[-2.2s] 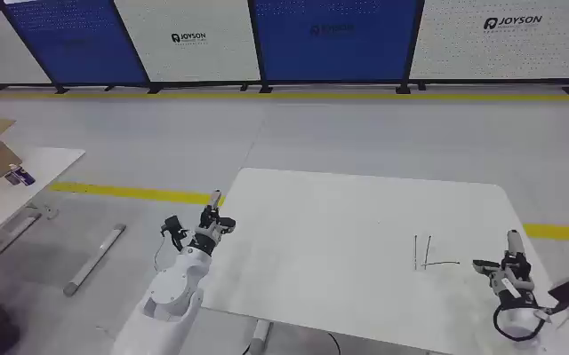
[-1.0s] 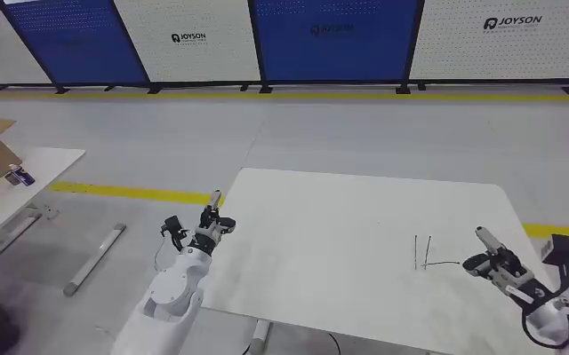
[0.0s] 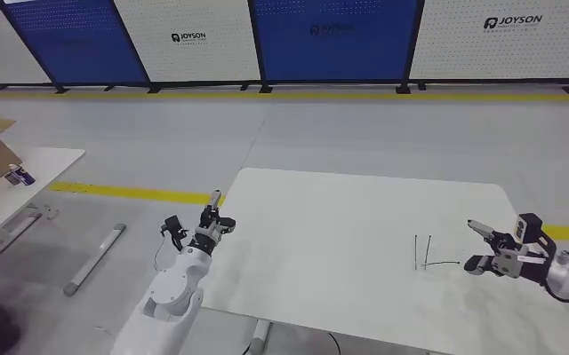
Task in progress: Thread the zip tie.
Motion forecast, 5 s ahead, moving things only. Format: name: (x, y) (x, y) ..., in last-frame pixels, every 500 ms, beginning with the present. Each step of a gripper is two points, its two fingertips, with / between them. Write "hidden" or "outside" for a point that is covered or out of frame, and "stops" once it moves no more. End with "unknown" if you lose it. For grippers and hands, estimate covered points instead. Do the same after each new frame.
robot's right gripper: (469, 221)/(464, 264) (473, 225)/(469, 262) (462, 246)/(470, 276) (460, 248)/(470, 277) (448, 238)/(465, 269) (446, 240)/(463, 271) (447, 247)/(462, 272) (448, 255)/(457, 270) (452, 263)/(452, 264) stops

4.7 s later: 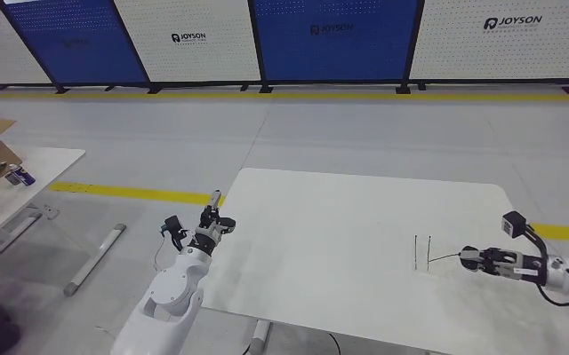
black zip tie: (447, 256) (439, 262) (406, 248) (384, 239) (369, 233) (366, 229) (363, 224) (349, 228) (342, 230) (334, 226) (333, 225)
robot's left gripper: (228, 220)/(217, 190) (228, 220)/(217, 190) (228, 220)/(217, 190) (228, 220)/(217, 190) (228, 220)/(217, 190) (241, 216)/(234, 187) (272, 229)/(280, 203) (298, 244)/(301, 218) (304, 245)/(306, 220) (321, 249)/(322, 223) (330, 237)/(325, 206)
robot's right gripper: (458, 256)/(458, 256) (453, 262)/(452, 262) (422, 248)/(421, 248) (390, 238)/(390, 238) (373, 225)/(373, 225) (374, 225)/(374, 226) (374, 225)/(374, 226) (358, 229)/(358, 229) (355, 230)/(355, 230) (343, 227)/(343, 227) (343, 227)/(343, 227)

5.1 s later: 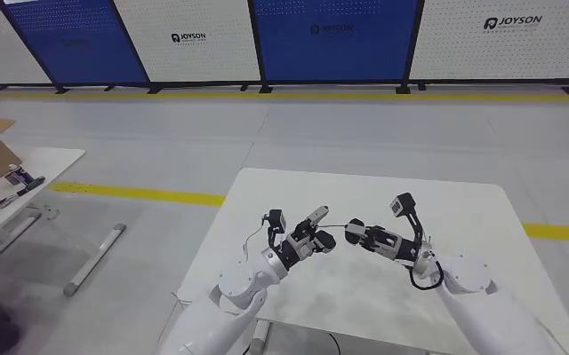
black zip tie: (333, 225) (332, 225) (331, 225) (330, 224) (328, 224) (323, 225) (310, 216) (287, 215) (279, 223) (293, 229) (306, 235)
robot's left gripper: (330, 237)/(325, 205) (333, 236)/(330, 206) (336, 230)/(334, 213) (335, 220)/(335, 220) (335, 222)/(335, 222) (323, 222)/(323, 222) (314, 212)/(314, 212) (290, 209)/(290, 209) (283, 217)/(282, 217) (307, 228)/(307, 228) (315, 234)/(315, 234)
robot's right gripper: (343, 227)/(343, 227) (343, 227)/(343, 227) (343, 227)/(343, 227) (343, 227)/(343, 227) (360, 216)/(352, 231) (385, 212)/(367, 232) stops

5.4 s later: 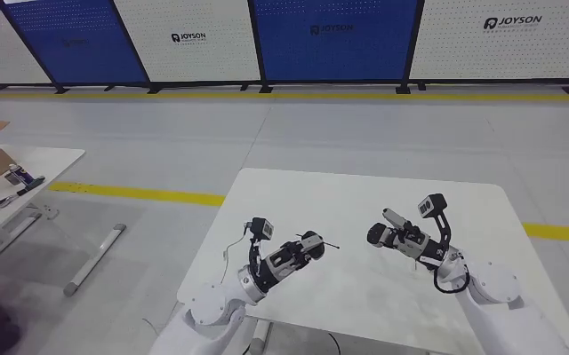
robot's right gripper: (385, 212)/(367, 232) (385, 212)/(367, 232) (382, 212)/(373, 230) (387, 227)/(411, 239) (398, 221)/(430, 236) (416, 230)/(460, 246) (411, 236)/(457, 251) (407, 239)/(453, 254) (412, 244)/(442, 253) (417, 251)/(440, 258) (419, 252)/(438, 258)

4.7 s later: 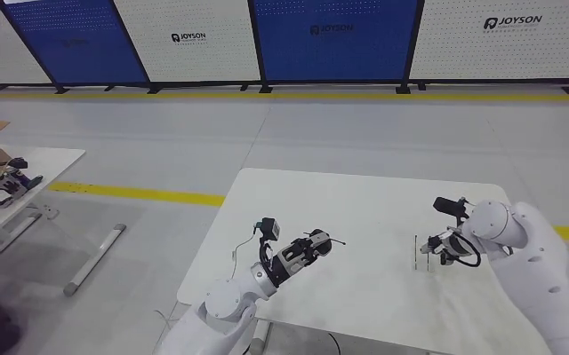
black zip tie: (429, 253) (429, 253) (429, 253) (428, 253) (428, 254) (428, 254) (428, 253) (428, 253) (419, 235) (410, 222) (400, 219)
robot's right gripper: (418, 251)/(441, 258) (418, 253)/(437, 258) (418, 253)/(435, 258) (421, 254)/(429, 257) (426, 255)/(426, 255) (424, 250)/(424, 250) (431, 249)/(431, 249) (424, 255)/(425, 255) (412, 225)/(412, 226) (408, 224)/(408, 224) (393, 219)/(394, 219)

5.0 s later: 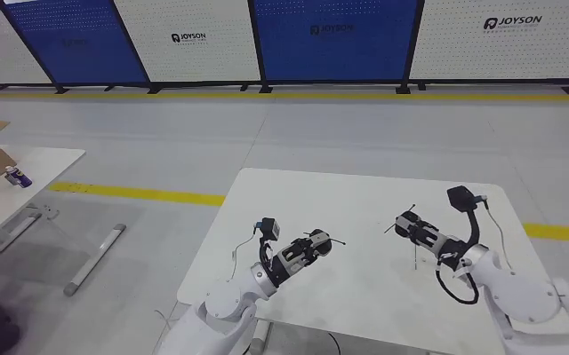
black zip tie: (325, 237) (325, 237) (325, 237) (325, 237) (325, 237) (325, 232) (325, 225) stops
black zip tie: (400, 219) (400, 219) (399, 217) (399, 214) (398, 212) (394, 216) (388, 216) (378, 218) (372, 218) (368, 219) (367, 221)
robot's left gripper: (328, 233)/(328, 233) (328, 233)/(328, 233) (328, 233)/(328, 233) (328, 233)/(328, 233) (328, 233)/(328, 233) (325, 222)/(325, 222) stops
robot's right gripper: (393, 219)/(394, 219) (394, 219)/(394, 219) (394, 219)/(394, 219) (394, 219)/(394, 219) (392, 211)/(392, 211) (387, 214)/(388, 214) (383, 215)/(383, 215) (372, 215)/(373, 216) (363, 216)/(363, 217) stops

